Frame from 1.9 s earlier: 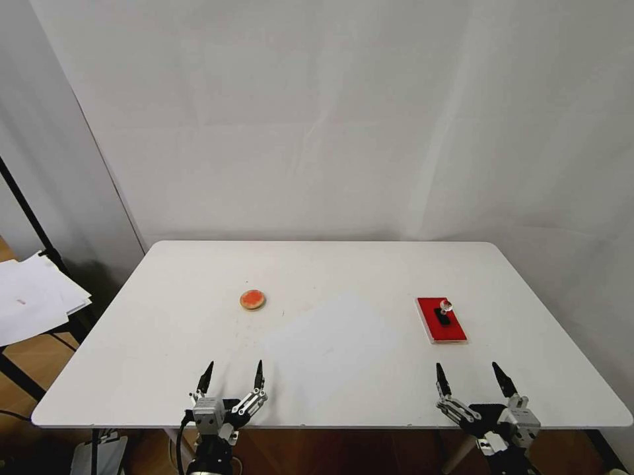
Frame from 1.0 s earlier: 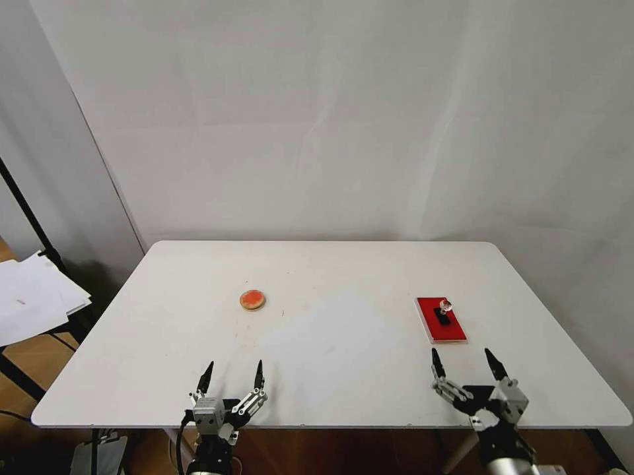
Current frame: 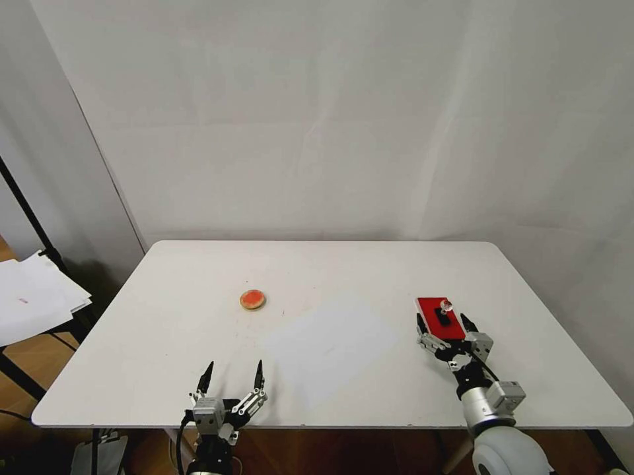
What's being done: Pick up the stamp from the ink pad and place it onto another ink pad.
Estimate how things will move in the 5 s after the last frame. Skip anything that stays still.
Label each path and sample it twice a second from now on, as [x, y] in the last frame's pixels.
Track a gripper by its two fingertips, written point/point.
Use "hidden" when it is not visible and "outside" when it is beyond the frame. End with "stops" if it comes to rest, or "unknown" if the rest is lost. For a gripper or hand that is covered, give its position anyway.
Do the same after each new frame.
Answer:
black stamp with clear knob: [444, 313] [444, 313] [443, 312] [442, 312] [434, 311] [397, 308] [351, 318] [330, 323] [331, 325] [329, 326] [316, 321]
robot's right gripper: [461, 313]/[420, 312] [458, 302]/[418, 300] [459, 302]/[424, 299] [447, 303]/[434, 302] [443, 298]/[435, 297] [400, 297]/[391, 297] [347, 309]/[339, 309] [332, 313]/[324, 314] [330, 320]/[323, 321] [329, 323]/[322, 324] [331, 305]/[324, 306]

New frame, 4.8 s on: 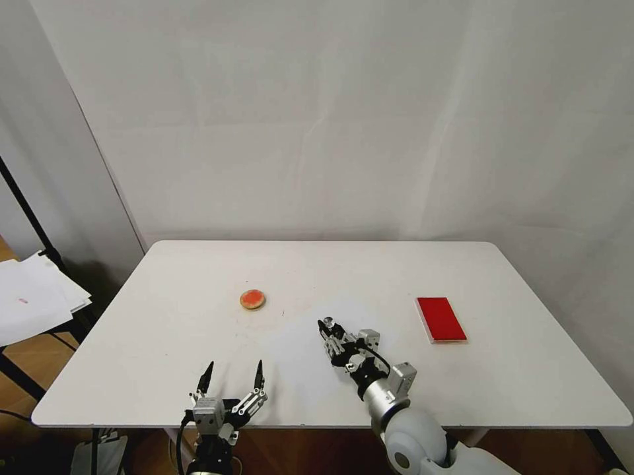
black stamp with clear knob: [328, 327] [297, 312] [267, 297] [252, 289] [248, 286] [246, 285] [247, 289] [249, 292] stops
robot's right gripper: [331, 320]/[323, 321] [319, 273]/[311, 273] [269, 283]/[261, 284] [251, 273]/[243, 275] [245, 275]/[237, 277] [243, 275]/[235, 277] [247, 279]/[239, 281] [246, 282]/[239, 284] [247, 283]/[239, 285] [258, 283]/[230, 289] [267, 279]/[232, 285]

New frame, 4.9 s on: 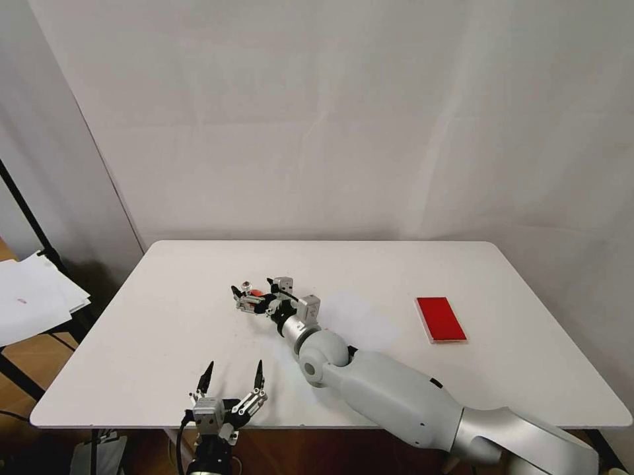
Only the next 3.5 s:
robot's right gripper: [266, 278]/[231, 284] [318, 249]/[283, 251] [446, 293]/[401, 296] [482, 358]/[425, 362] [472, 362]/[419, 363] [462, 356]/[413, 356] stops

